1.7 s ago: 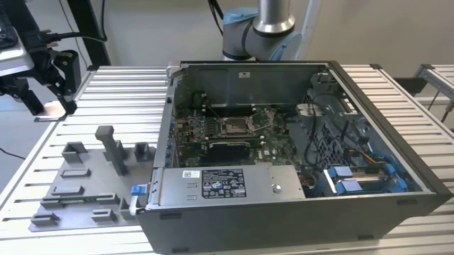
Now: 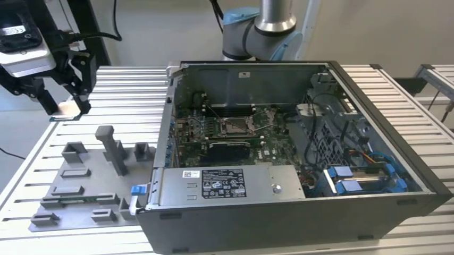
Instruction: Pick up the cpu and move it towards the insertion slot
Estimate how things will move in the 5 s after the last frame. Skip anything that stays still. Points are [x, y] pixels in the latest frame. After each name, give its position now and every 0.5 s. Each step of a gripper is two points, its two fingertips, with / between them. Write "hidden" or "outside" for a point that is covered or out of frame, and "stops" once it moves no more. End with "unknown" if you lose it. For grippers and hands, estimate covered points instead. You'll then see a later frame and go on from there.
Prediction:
square silver CPU chip: [67, 110] [75, 110] [82, 110] [92, 109] [101, 109] [109, 109] [117, 108] [124, 108] [131, 108] [137, 108] [142, 108]
black two-finger gripper: [53, 113]/[86, 110] [61, 112]/[93, 110] [68, 112]/[100, 110] [77, 112]/[109, 109] [87, 111]/[118, 109] [95, 111]/[126, 109] [103, 111]/[133, 109] [110, 110]/[140, 109] [117, 110]/[147, 109] [123, 110]/[153, 108] [127, 110]/[158, 108]

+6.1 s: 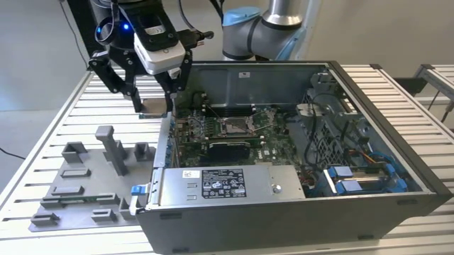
square silver CPU chip: [153, 108] [154, 108] [160, 107] [171, 107] [183, 107] [194, 106] [205, 106] [213, 106] [221, 106] [228, 105] [232, 105]
black two-finger gripper: [138, 110]/[170, 108] [140, 110]/[171, 108] [145, 110]/[176, 108] [156, 109]/[187, 108] [167, 109]/[198, 107] [179, 109]/[209, 107] [189, 108]/[220, 107] [198, 108]/[228, 107] [206, 108]/[237, 107] [213, 108]/[243, 107] [217, 108]/[247, 107]

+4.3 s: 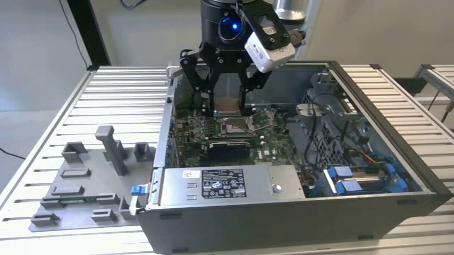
square silver CPU chip: [226, 106] [230, 105] [234, 105] [239, 105] [243, 105] [244, 105] [246, 105] [248, 105] [250, 105] [252, 105] [255, 105]
black two-finger gripper: [211, 108]/[242, 107] [215, 108]/[246, 107] [220, 108]/[250, 107] [224, 108]/[254, 106] [228, 108]/[258, 106] [230, 108]/[259, 106] [231, 108]/[261, 106] [233, 108]/[263, 106] [235, 108]/[265, 106] [237, 108]/[267, 106] [240, 108]/[270, 106]

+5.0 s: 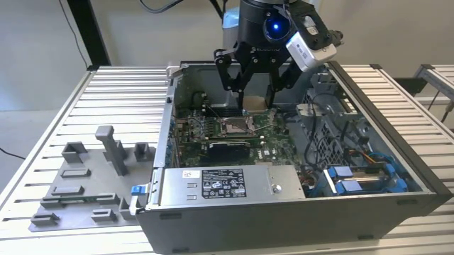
square silver CPU chip: [255, 105] [255, 105] [255, 104] [255, 103] [255, 100] [255, 98] [257, 97] [259, 97] [261, 98] stops
black two-finger gripper: [240, 108]/[270, 106] [240, 108]/[270, 106] [240, 107]/[270, 106] [240, 106]/[269, 104] [240, 103]/[269, 102] [241, 101]/[269, 100] [243, 100]/[270, 99] [245, 100]/[272, 99] [248, 101]/[275, 100] stops

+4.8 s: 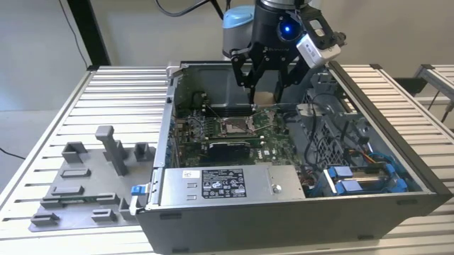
square silver CPU chip: [264, 99] [263, 99] [262, 98] [261, 95] [257, 91] [253, 86] [249, 82] [248, 80] [246, 78] [245, 76] [243, 74]
black two-finger gripper: [251, 102]/[277, 101] [251, 102]/[276, 101] [250, 100]/[275, 99] [248, 98]/[273, 96] [244, 93]/[269, 92] [241, 89]/[265, 88] [237, 85]/[261, 84] [236, 83]/[259, 82] [234, 81]/[257, 80] [233, 79]/[255, 78] [232, 77]/[254, 76]

